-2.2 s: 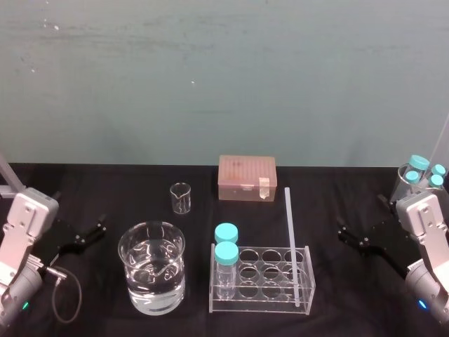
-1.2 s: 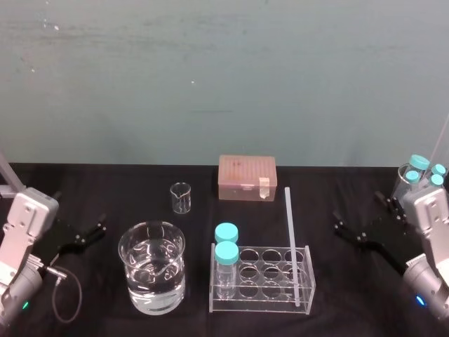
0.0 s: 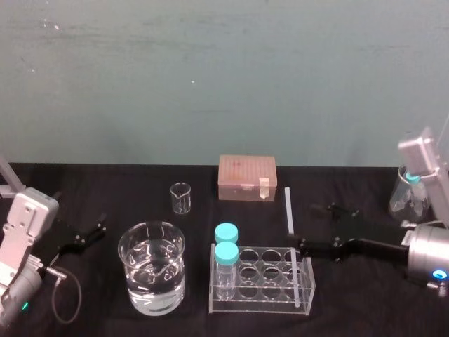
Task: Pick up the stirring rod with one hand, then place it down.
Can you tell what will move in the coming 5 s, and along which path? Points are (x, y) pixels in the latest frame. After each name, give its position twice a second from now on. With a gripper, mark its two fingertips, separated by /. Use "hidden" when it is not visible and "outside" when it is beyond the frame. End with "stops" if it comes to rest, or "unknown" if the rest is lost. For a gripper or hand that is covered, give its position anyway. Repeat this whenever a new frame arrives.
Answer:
white stirring rod: (292, 246) (292, 246) (292, 246) (292, 246) (292, 246) (293, 247) (294, 245) (297, 237) (306, 198) (316, 168) (318, 151)
robot's right gripper: (286, 236)/(308, 210) (269, 230)/(294, 206) (266, 235)/(291, 212) (270, 229)/(295, 206) (271, 227)/(292, 208) (278, 222)/(287, 214) (283, 219)/(286, 217) (289, 205)/(292, 203) (307, 166)/(310, 165) (322, 135)/(324, 134) (329, 122)/(332, 121)

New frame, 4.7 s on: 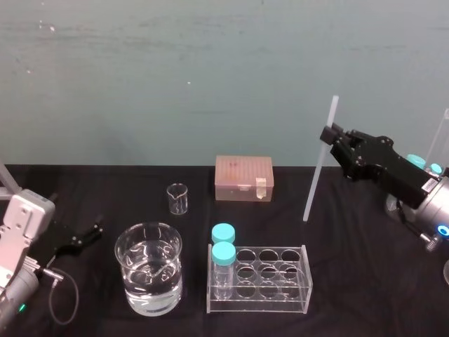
white stirring rod: (321, 158) (317, 146) (308, 137) stops
robot's right gripper: (327, 128)/(330, 126) (322, 120)/(325, 118) (308, 111)/(312, 109) stops

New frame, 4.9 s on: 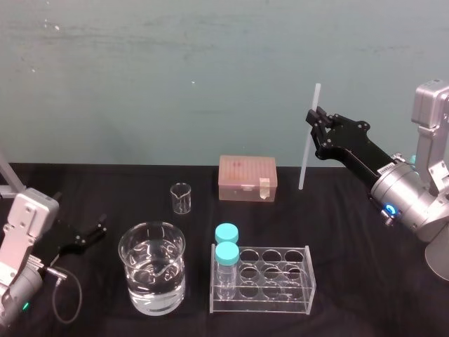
white stirring rod: (309, 136) (309, 136) (309, 136) (309, 136) (310, 133) (323, 154) (322, 189) (314, 213) (308, 225) (303, 236) (297, 244)
robot's right gripper: (308, 111)/(311, 109) (308, 111)/(311, 109) (308, 111)/(311, 109) (308, 111)/(311, 109) (309, 105)/(312, 103) (331, 124)/(334, 122) (324, 169)/(326, 166) (319, 194)/(321, 191) (313, 200)/(315, 198) (305, 215)/(307, 212) (299, 223)/(301, 220)

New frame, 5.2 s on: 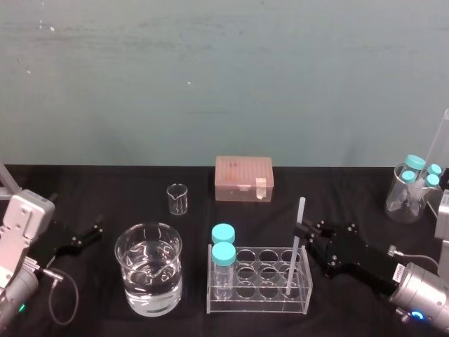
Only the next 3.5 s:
robot's right gripper: (297, 225)/(299, 222) (295, 230)/(297, 227) (292, 232)/(297, 225) (285, 237)/(300, 217) (284, 234)/(305, 203) (302, 142)/(334, 122) (322, 141)/(364, 136) (319, 159)/(359, 155)

